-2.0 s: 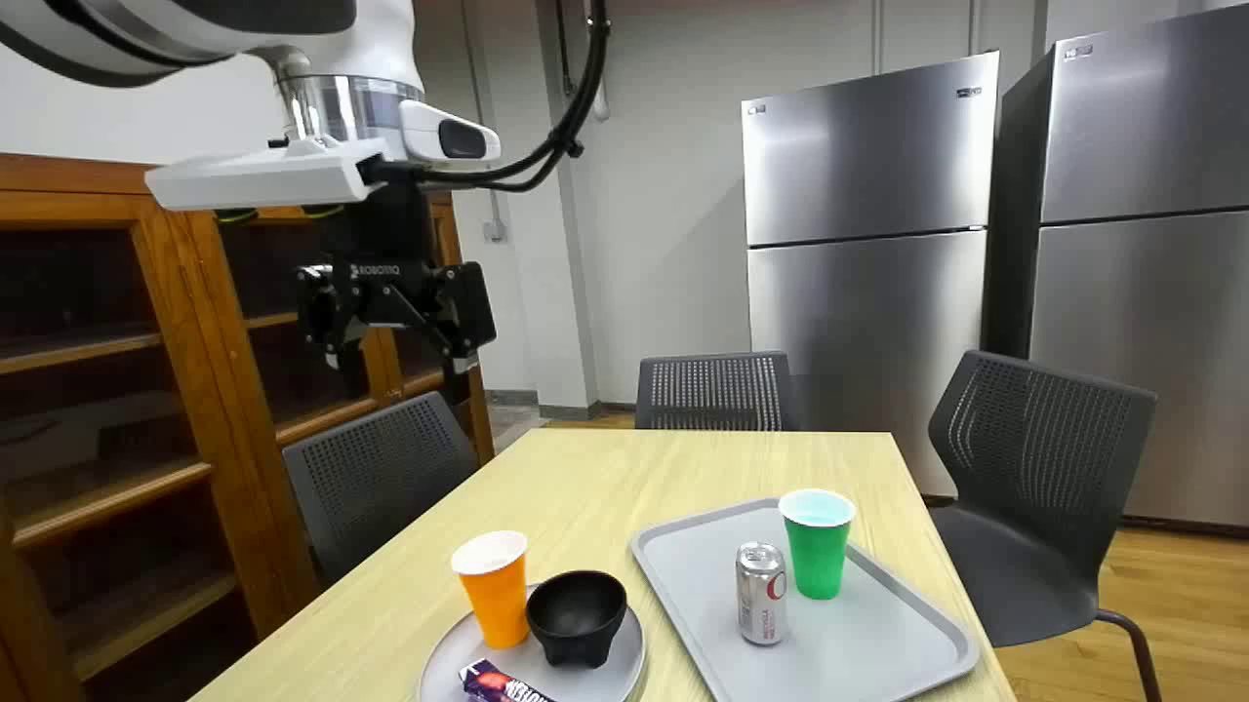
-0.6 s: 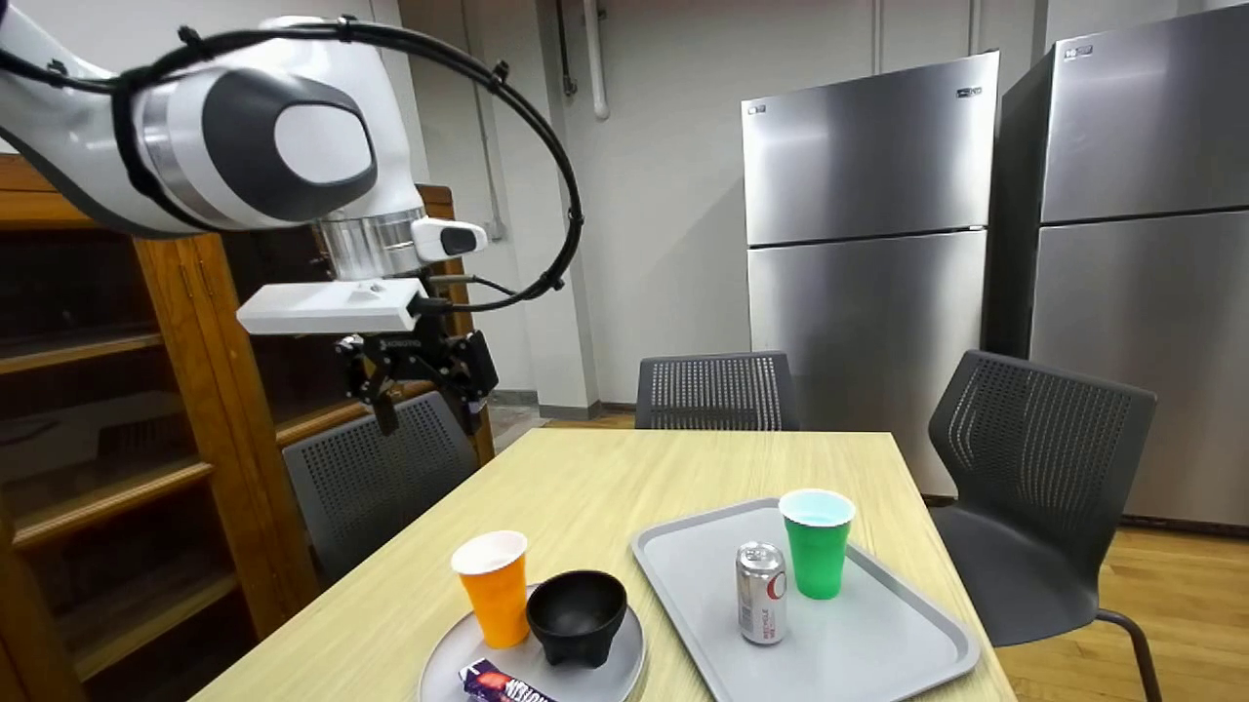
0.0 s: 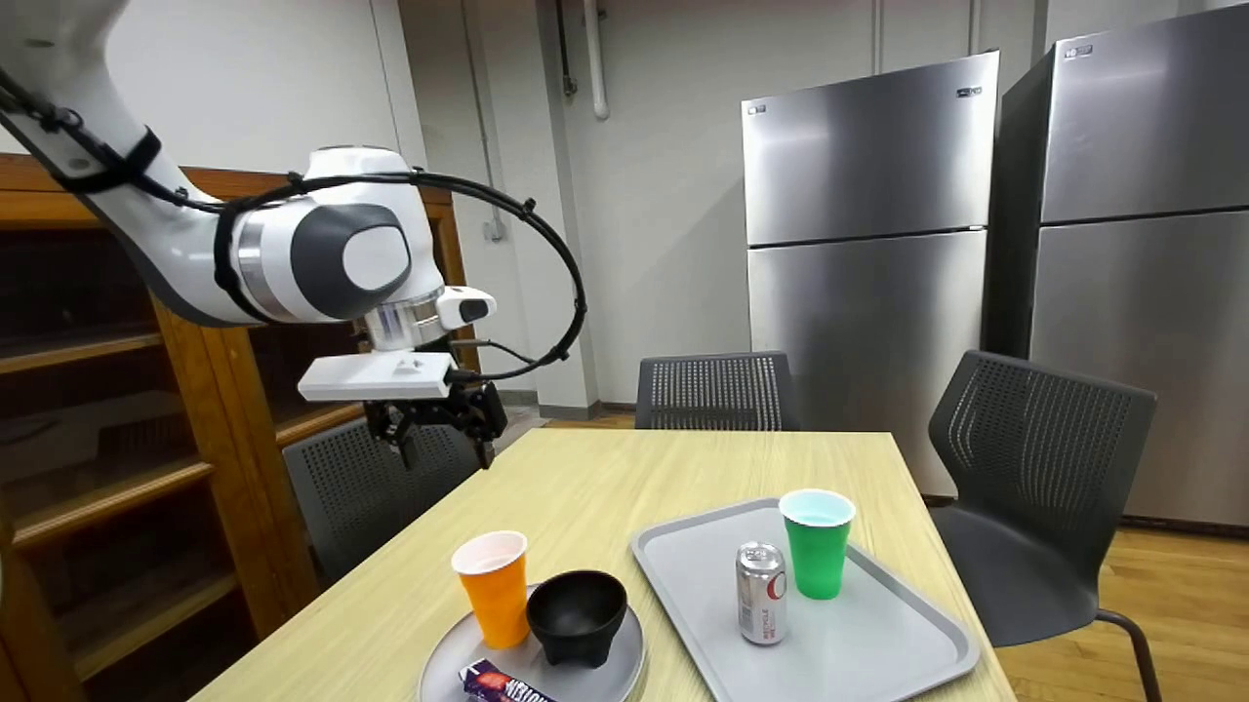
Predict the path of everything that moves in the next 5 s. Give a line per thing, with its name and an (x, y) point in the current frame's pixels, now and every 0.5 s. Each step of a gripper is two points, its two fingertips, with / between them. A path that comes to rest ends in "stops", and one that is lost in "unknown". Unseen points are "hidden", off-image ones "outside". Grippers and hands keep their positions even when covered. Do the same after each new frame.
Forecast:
orange plastic cup: (496, 587) (496, 587) (496, 587) (496, 587) (496, 587) (495, 587) (496, 585) (497, 576) (488, 555) (458, 536) (420, 523)
gripper: (487, 462)/(417, 466) (493, 489)/(427, 492) (489, 520)/(426, 521) (488, 549)/(428, 545) (490, 560)/(430, 556) (482, 563)/(441, 560) (468, 562)/(462, 562) (479, 555)/(476, 554) (472, 533)/(468, 533) (435, 513)/(432, 513) (390, 503)/(386, 504)

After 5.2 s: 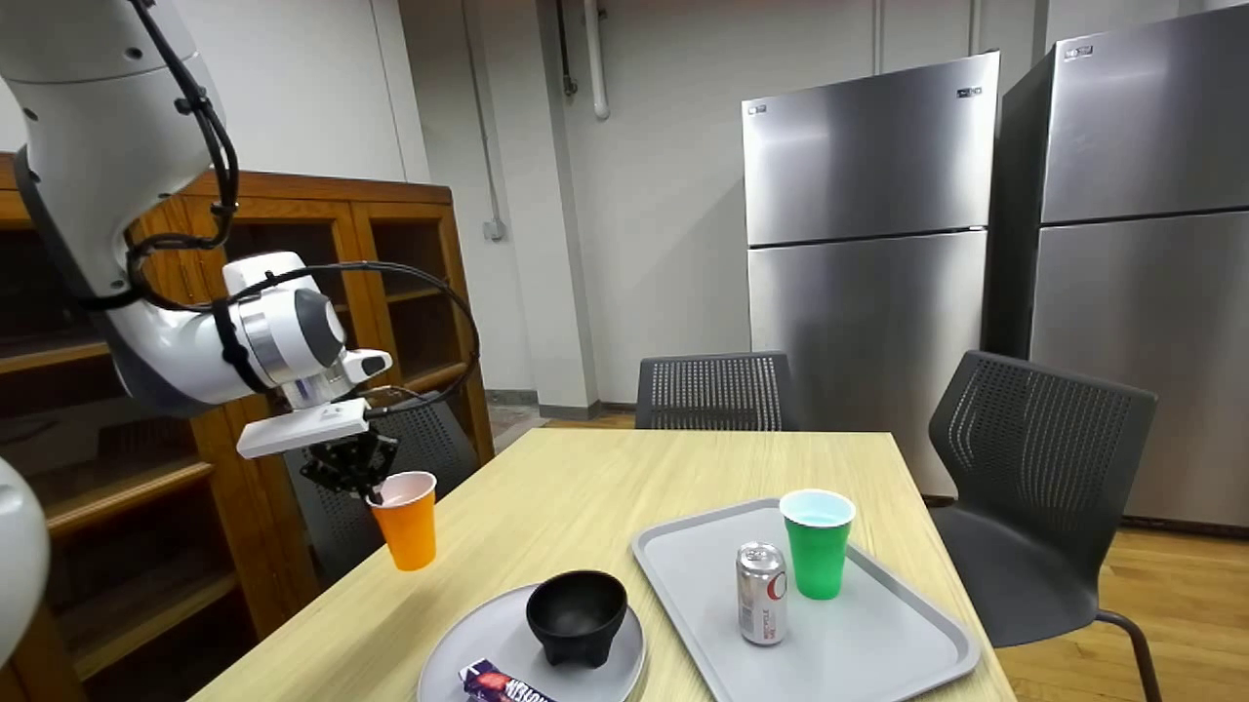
orange plastic cup: (406, 519) (397, 541) stops
gripper: (380, 503)/(376, 504) (370, 523)/(367, 525) (374, 533)/(370, 534) (392, 522)/(354, 535) (402, 469)/(344, 491) (424, 436)/(366, 455) (463, 440)/(404, 447) (525, 460)/(468, 460) (540, 468)/(483, 466) (540, 488)/(483, 486) (553, 533)/(498, 527)

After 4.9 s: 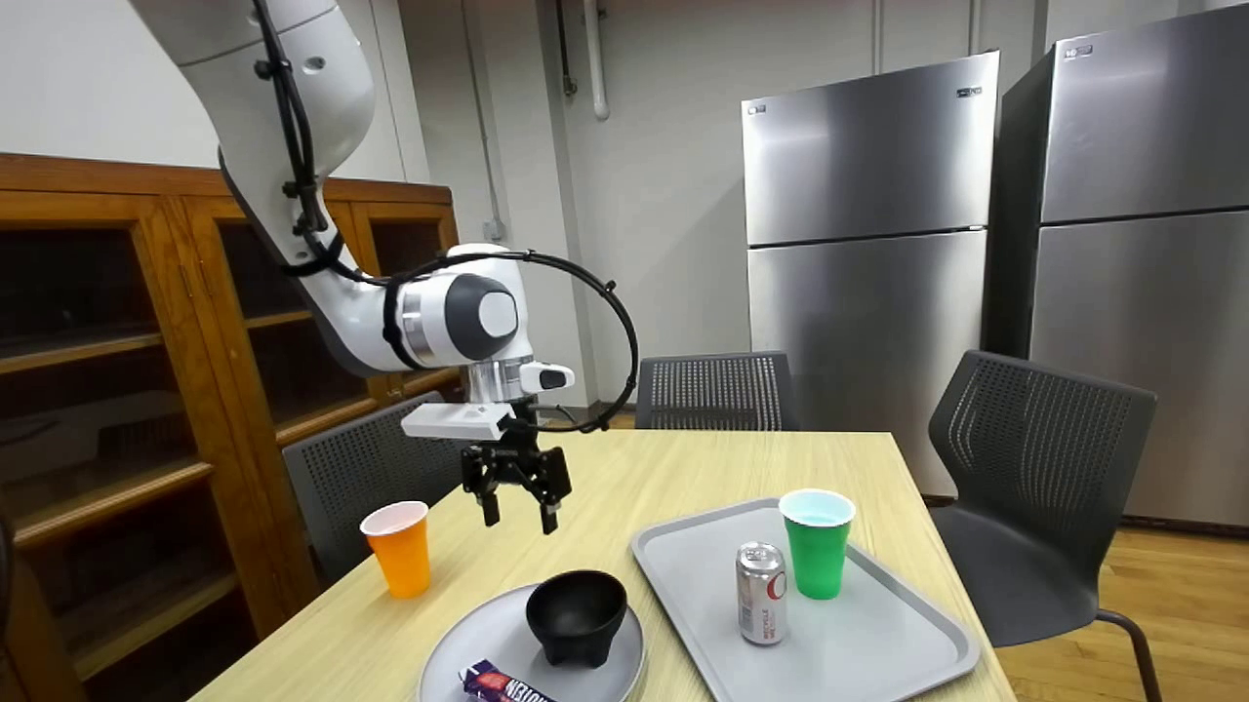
black footed bowl: (576, 616) (576, 616) (576, 616) (576, 616) (576, 614) (579, 607) (578, 597) (574, 578) (569, 554) (566, 537) (566, 536)
gripper: (551, 529)/(496, 524) (560, 554)/(506, 546) (567, 580)/(514, 570) (572, 596)/(518, 586) (564, 602)/(530, 595) (551, 598)/(545, 597) (549, 589)/(544, 588) (540, 568)/(535, 568) (535, 542)/(530, 542) (537, 534)/(532, 535) (540, 529)/(535, 530)

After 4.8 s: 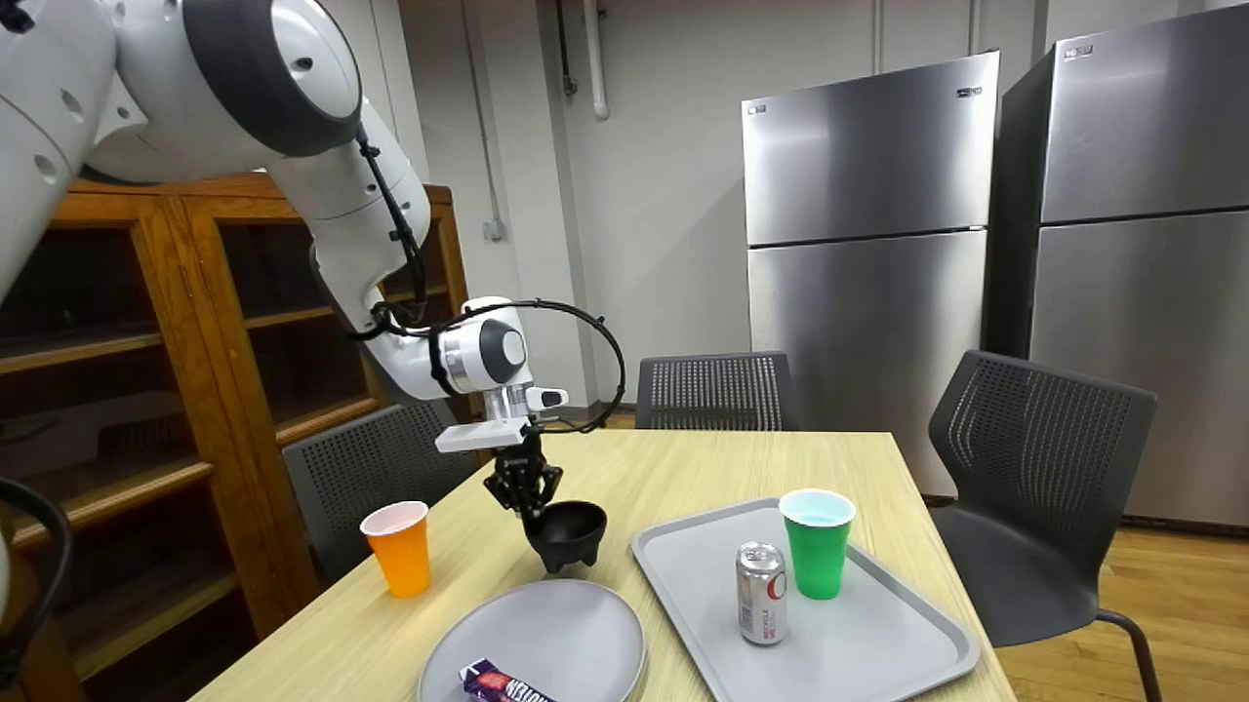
gripper: (538, 531)/(534, 531) (540, 532)/(536, 532) (544, 533)/(533, 534) (551, 517)/(513, 519) (553, 502)/(506, 503) (542, 513)/(493, 510) (527, 529)/(479, 522) (525, 533)/(476, 526) (532, 552)/(487, 539) (522, 606)/(494, 576) (514, 643)/(508, 600)

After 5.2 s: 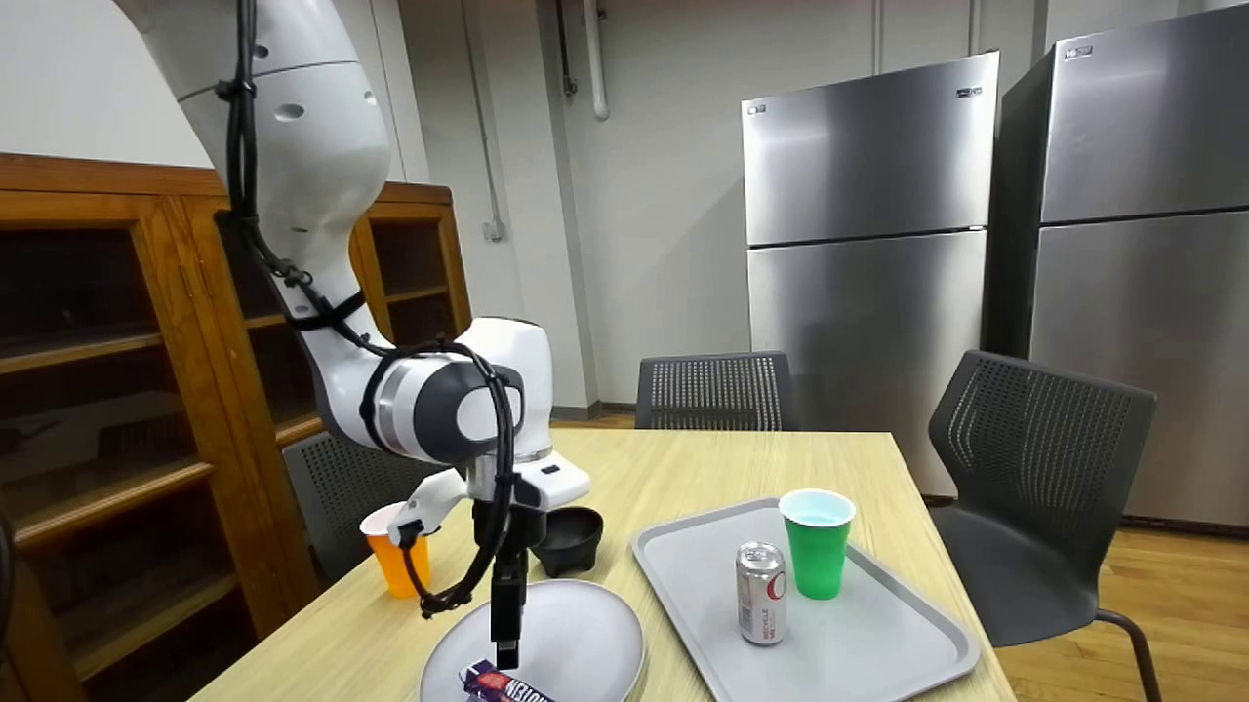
purple protein bar: (513, 692) (513, 692) (513, 692) (513, 692) (513, 692) (513, 691) (514, 686) (512, 679) (463, 649) (410, 626) (351, 626)
gripper: (512, 662)/(512, 614) (504, 697)/(514, 642) outside/(522, 658) outside/(521, 666) outside/(520, 662) outside/(519, 666) outside/(518, 690) (516, 689)/(518, 680) (483, 648)/(484, 640) (416, 632)/(416, 625) (357, 629)/(356, 622)

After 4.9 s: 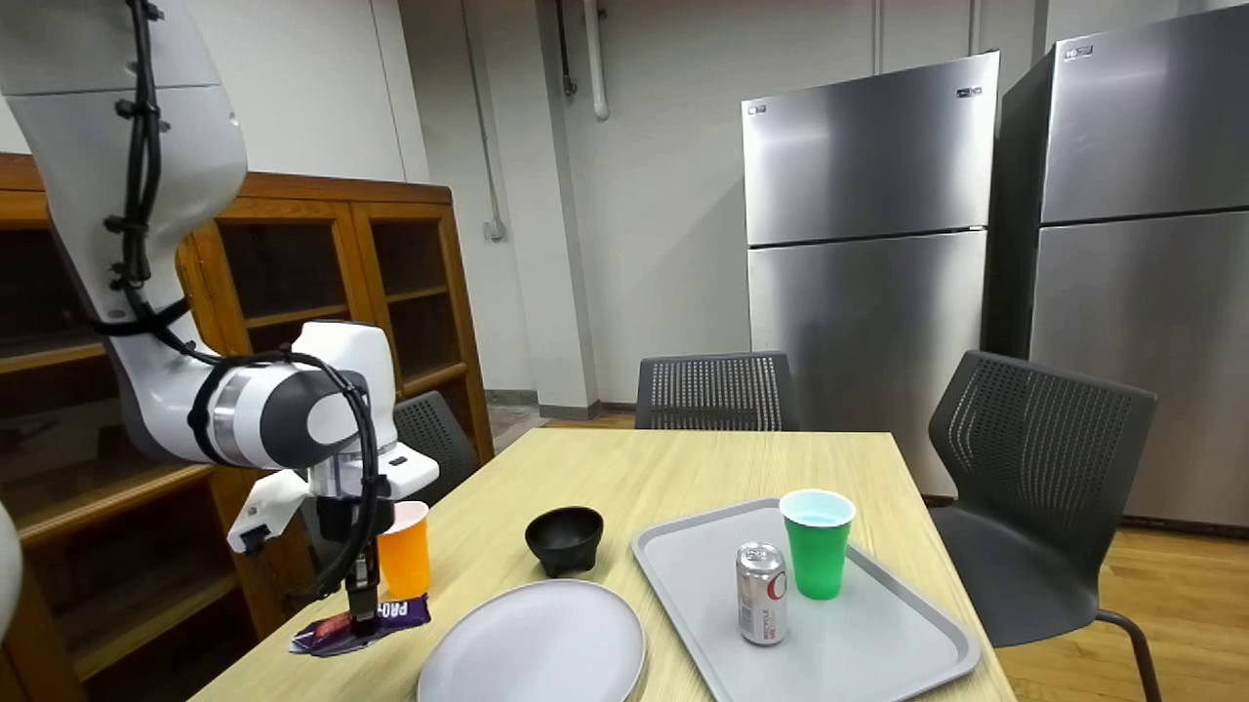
purple protein bar: (361, 626) (325, 627) (314, 636) (320, 647) (318, 661) stops
gripper: (370, 630)/(368, 623) (334, 628)/(332, 622) (324, 637)/(322, 632) (329, 646)/(326, 641) (329, 641)/(317, 620) (326, 616)/(305, 593) (370, 574)/(347, 554) (434, 548)/(415, 525) (505, 551)/(488, 523) (568, 557)/(542, 527) (602, 565)/(570, 535)

